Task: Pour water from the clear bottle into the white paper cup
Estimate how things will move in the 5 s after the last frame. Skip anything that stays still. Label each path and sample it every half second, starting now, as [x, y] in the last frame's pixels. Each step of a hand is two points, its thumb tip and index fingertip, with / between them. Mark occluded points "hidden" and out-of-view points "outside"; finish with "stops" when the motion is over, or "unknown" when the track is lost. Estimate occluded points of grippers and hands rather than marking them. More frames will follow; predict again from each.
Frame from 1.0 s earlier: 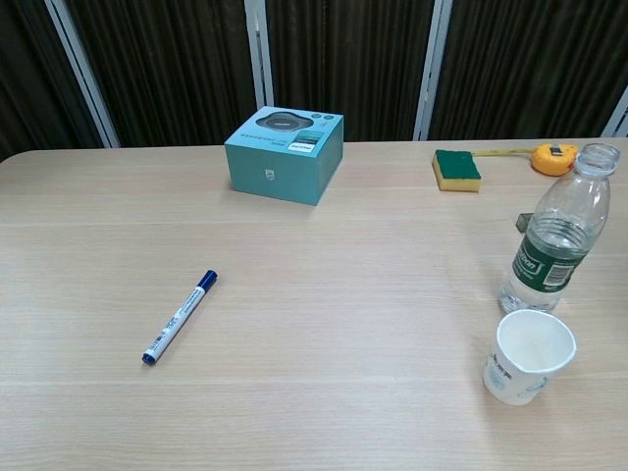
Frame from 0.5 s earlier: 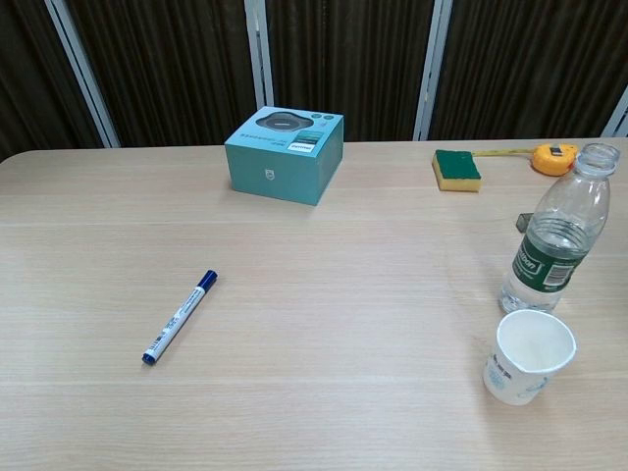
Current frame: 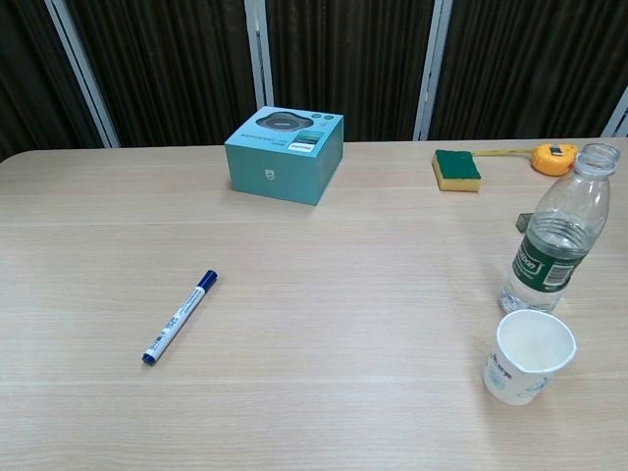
clear water bottle with green label: [557, 234] [557, 234] [557, 234] [550, 231] [551, 223] [609, 188] [626, 196] [626, 244] [626, 265] [626, 259] [626, 259]
black five-fingered robot hand: outside [626, 273]/[583, 197] [560, 289]/[518, 208] [527, 283]/[494, 219] [515, 262]/[511, 242] [577, 232]/[573, 212] [626, 251]/[625, 228] [626, 289]/[619, 227] [626, 299]/[606, 242] [626, 294]/[615, 237] [626, 291]/[614, 237]

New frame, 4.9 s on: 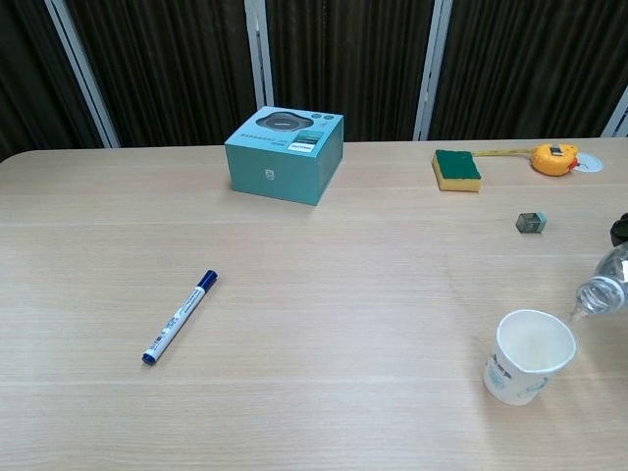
clear water bottle with green label: [626, 260] [626, 255] [626, 255] [626, 243] [626, 186] [577, 183] [554, 194] [553, 199] [557, 210] [571, 222] [581, 230]
black five-fingered robot hand: [626, 292]/[613, 238] [626, 287]/[619, 233] [626, 287]/[620, 233] [626, 281]/[615, 223] [604, 237]/[599, 201] [535, 221]/[539, 197] [512, 225]/[517, 204] [510, 231]/[511, 205] [517, 233]/[515, 196] [546, 240]/[544, 175] outside

